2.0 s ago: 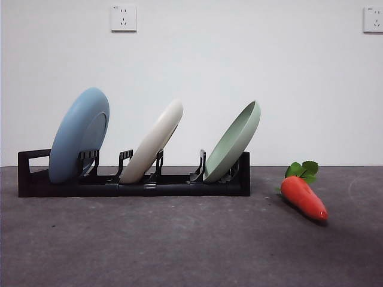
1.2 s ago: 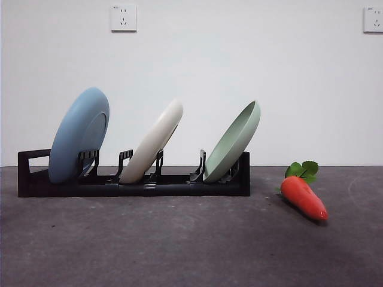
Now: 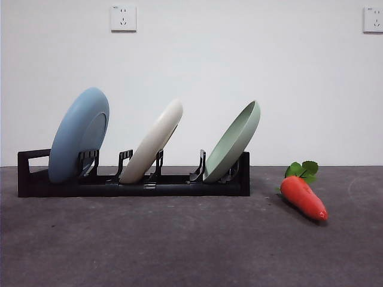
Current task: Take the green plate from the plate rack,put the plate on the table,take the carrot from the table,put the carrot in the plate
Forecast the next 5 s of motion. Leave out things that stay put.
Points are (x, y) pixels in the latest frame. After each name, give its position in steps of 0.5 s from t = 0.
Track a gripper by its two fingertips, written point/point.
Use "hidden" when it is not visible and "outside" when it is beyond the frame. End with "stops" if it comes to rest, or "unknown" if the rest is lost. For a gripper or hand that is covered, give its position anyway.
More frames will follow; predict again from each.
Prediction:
green plate: (232, 142) (232, 142) (232, 142) (232, 142) (232, 142) (234, 139) (210, 56) (163, 47) (153, 182) (160, 215) (160, 215)
left gripper: outside outside (204, 22)/(240, 4) (224, 102)/(265, 94) (241, 121)/(267, 119) (252, 121)/(260, 122) outside (188, 18)/(194, 25) (176, 183)/(182, 193) (160, 221)/(172, 239) (191, 172)/(206, 185)
right gripper: outside outside outside outside outside outside outside outside outside (344, 48)/(382, 59) (288, 146)/(343, 159)

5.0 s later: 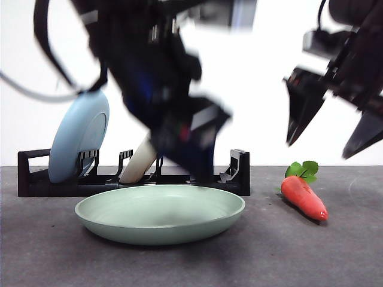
orange carrot with green leaves: (303, 192) (303, 192) (292, 182) (199, 137) (158, 171) (155, 197) (162, 197) stops
right gripper: (289, 145)/(344, 158) (273, 188)/(325, 194) (286, 197)/(307, 190) (191, 154)/(215, 149) (151, 191)/(176, 185) (200, 163)/(235, 162) (341, 42)/(377, 49) outside outside outside outside

